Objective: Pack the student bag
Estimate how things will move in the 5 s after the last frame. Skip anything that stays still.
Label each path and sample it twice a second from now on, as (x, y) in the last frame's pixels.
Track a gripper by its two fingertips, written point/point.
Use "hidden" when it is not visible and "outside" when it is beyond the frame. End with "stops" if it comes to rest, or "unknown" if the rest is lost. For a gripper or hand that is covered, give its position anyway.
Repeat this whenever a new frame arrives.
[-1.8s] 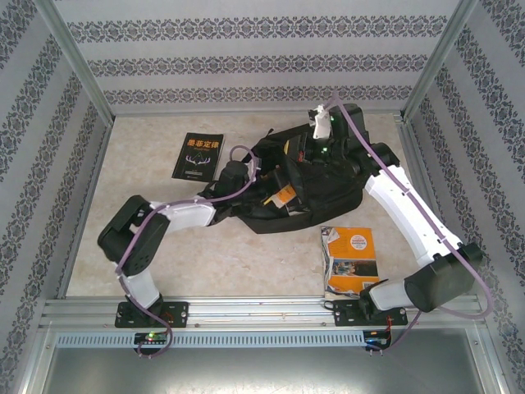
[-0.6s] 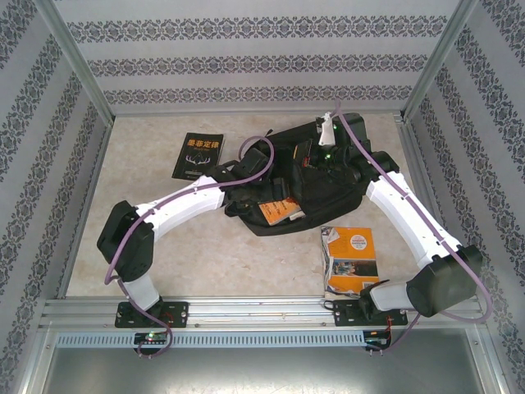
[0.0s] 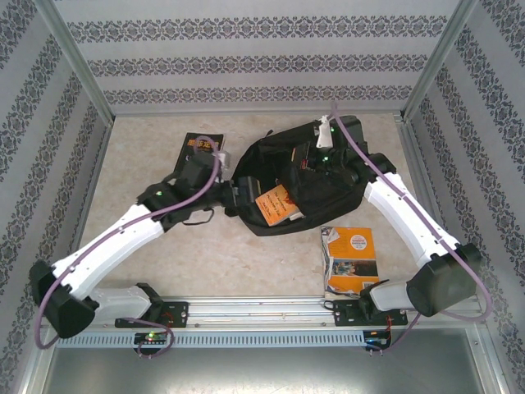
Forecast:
black book with antler design: (199, 157) (199, 157) (199, 157) (196, 173) (193, 193) (189, 213) (189, 213) (189, 214) (185, 215) stops
robot's left gripper: (227, 191)/(255, 189) (183, 177)/(213, 168) (176, 162)/(202, 150) (196, 161)/(218, 154) (189, 189)/(208, 174) (170, 217)/(189, 195) (155, 232)/(172, 208) (162, 238)/(175, 213) stops
robot's right gripper: (293, 156)/(293, 156) (261, 191)/(261, 191) (265, 204)/(266, 203) (258, 203)/(273, 198) (258, 202)/(273, 197) (239, 205)/(251, 202) (206, 208)/(220, 208) (204, 205)/(217, 206) (200, 210)/(209, 210) (194, 205)/(198, 205) (193, 209)/(193, 209)

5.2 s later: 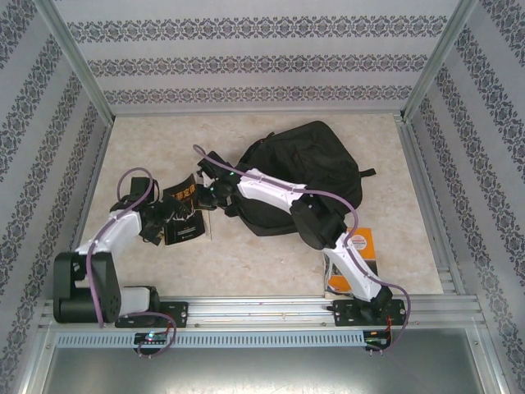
black book with antler design: (185, 211) (192, 195) (194, 193) (194, 189) (190, 192) (200, 165) (241, 157) (263, 169) (272, 177) (278, 177) (277, 173)
robot's left gripper: (163, 233)/(178, 208) (160, 225)/(175, 200) (167, 222)/(179, 196) (168, 203)/(172, 192) (170, 195)/(171, 192) (170, 164)/(171, 162) (206, 146)/(205, 144) (229, 158)/(229, 157) (239, 165)/(239, 164) (246, 172)/(245, 164) (259, 181)/(259, 177)
robot's right gripper: (196, 208)/(197, 208) (198, 187)/(199, 188) (198, 183)/(199, 184) (202, 183)/(203, 184) (208, 184)/(216, 192) (226, 164)/(240, 166) (267, 162)/(284, 165) (300, 165)/(317, 171) (294, 167)/(300, 171) (305, 171)/(306, 173) (309, 167)/(309, 169)

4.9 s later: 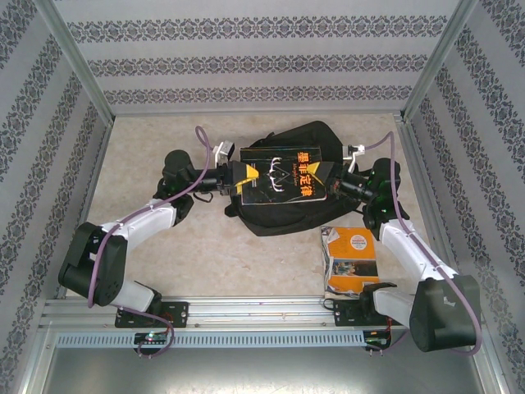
black book with antler design: (282, 176) (256, 165) (206, 161) (179, 168) (181, 169) (184, 170) (206, 165) (217, 190) (243, 184) (256, 181) (258, 181)
robot's left gripper: (258, 181)/(258, 175) (242, 179)/(243, 177) (185, 173)/(189, 172) (175, 181)/(179, 179) (177, 181)/(180, 180) (179, 181)/(182, 180) (196, 177)/(199, 176) (206, 199)/(208, 196) (233, 193)/(234, 191) (248, 188)/(249, 186) (249, 188)/(250, 186)
robot's right gripper: (309, 168)/(309, 170) (314, 166)/(318, 172) (282, 182)/(297, 184) (275, 175)/(296, 168) (287, 175)/(293, 171) (293, 165)/(294, 164) (302, 163)/(303, 163) (302, 160)/(303, 160) (300, 161)/(303, 161) (280, 157)/(298, 155) (269, 175)/(288, 167)

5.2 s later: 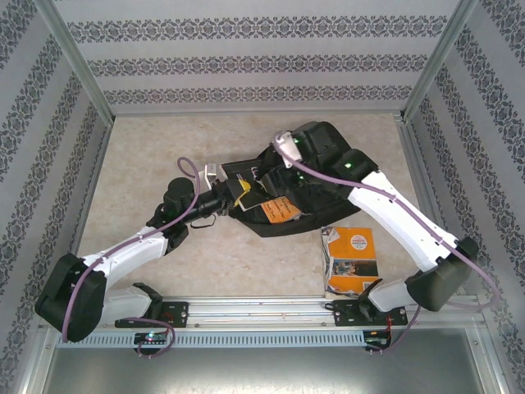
black backpack: (299, 182) (299, 182) (299, 181) (300, 185) (301, 185) (301, 183) (299, 183) (293, 178) (289, 173) (287, 172) (279, 167)
black book with antler design: (258, 181) (256, 187) (253, 193) (266, 198) (284, 195) (299, 181) (301, 184) hidden hidden hidden hidden
orange book with photo and white circle: (350, 262) (350, 262) (350, 262) (350, 262) (350, 262) (350, 262) (350, 262) (350, 262) (350, 262) (343, 258) (311, 244)
orange book with black text: (289, 201) (289, 201) (289, 201) (291, 203) (291, 203) (293, 203) (293, 203) (286, 198) (281, 194) (278, 192) (269, 184)
robot's left gripper: (249, 189)/(250, 186) (246, 193)/(247, 191) (239, 201)/(240, 199) (249, 205)/(251, 204) (271, 198)/(272, 197) (288, 194)/(299, 185) (247, 200)/(260, 189) (214, 201)/(228, 192) (218, 212)/(234, 206) (227, 217)/(246, 212) (223, 216)/(243, 212)
robot's right gripper: (267, 181)/(285, 169) (268, 179)/(277, 164) (279, 161)/(280, 160) (282, 159)/(283, 159) (279, 158)/(280, 158) (282, 154)/(283, 154) (280, 147)/(281, 147) (239, 153)/(249, 151) (297, 183)/(318, 182) (326, 236)/(343, 245) (281, 232)/(297, 236)

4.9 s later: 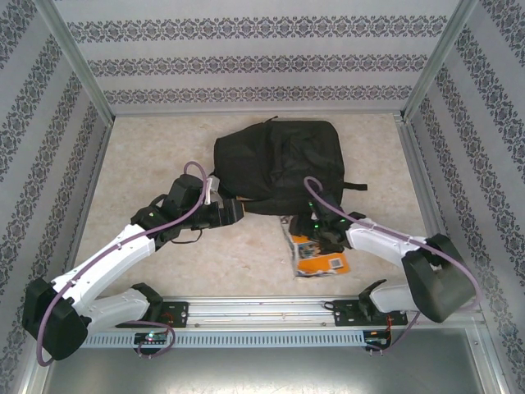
orange book with photo and white circle: (314, 244) (299, 246) (283, 249) (279, 250) (273, 251) (266, 254) (271, 250) (277, 244) (285, 231) (300, 198) (311, 159)
robot's left gripper: (223, 216)/(243, 212) (223, 224)/(244, 219) (239, 250)/(258, 242) (245, 249)/(262, 239) (246, 249)/(262, 238) (248, 247)/(262, 237) (262, 239)/(268, 233) (269, 229)/(271, 224) (262, 228)/(267, 216) (246, 214)/(253, 200) (255, 192)/(257, 175)
robot's right gripper: (293, 229)/(310, 234) (256, 235)/(272, 237) (294, 231)/(309, 235) (291, 238)/(304, 241) (279, 240)/(292, 243) (277, 244)/(288, 249) (280, 242)/(290, 248) (284, 234)/(292, 244) (292, 224)/(292, 225) (311, 190)/(311, 192) (314, 159)/(314, 162)

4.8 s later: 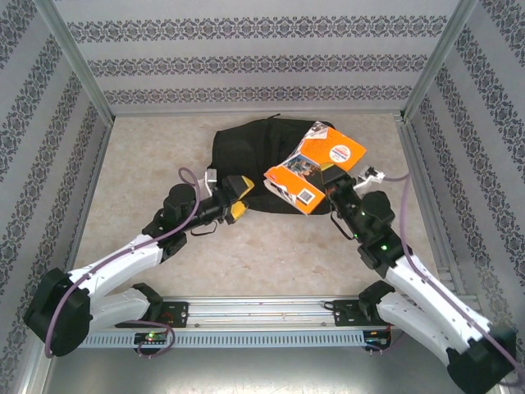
black backpack: (277, 166) (277, 166) (277, 166) (277, 166) (277, 166) (277, 166) (277, 166) (278, 168) (283, 171) (289, 175) (293, 178)
orange book with photo and white circle: (315, 167) (306, 149) (299, 146) (293, 150) (255, 162) (218, 174) (180, 186) (184, 192) (182, 196) (177, 199) (175, 201)
robot's left gripper: (248, 203)/(253, 185) (262, 191)/(266, 175) (278, 172)/(279, 159) (272, 164)/(273, 157) (254, 165)/(255, 164) (186, 166)/(188, 165) (169, 190)/(172, 189) (172, 196)/(175, 195) (172, 198)/(175, 197) (164, 201)/(167, 200) (165, 206)/(168, 205)
robot's right gripper: (322, 166)/(322, 168) (314, 147)/(314, 149) (308, 143)/(308, 146) (301, 148)/(301, 150) (296, 155)/(297, 161) (295, 166)/(304, 175) (244, 173)/(250, 173) (249, 197)/(255, 196) (284, 214)/(289, 213) (239, 194)/(256, 187) (228, 198)/(245, 190)

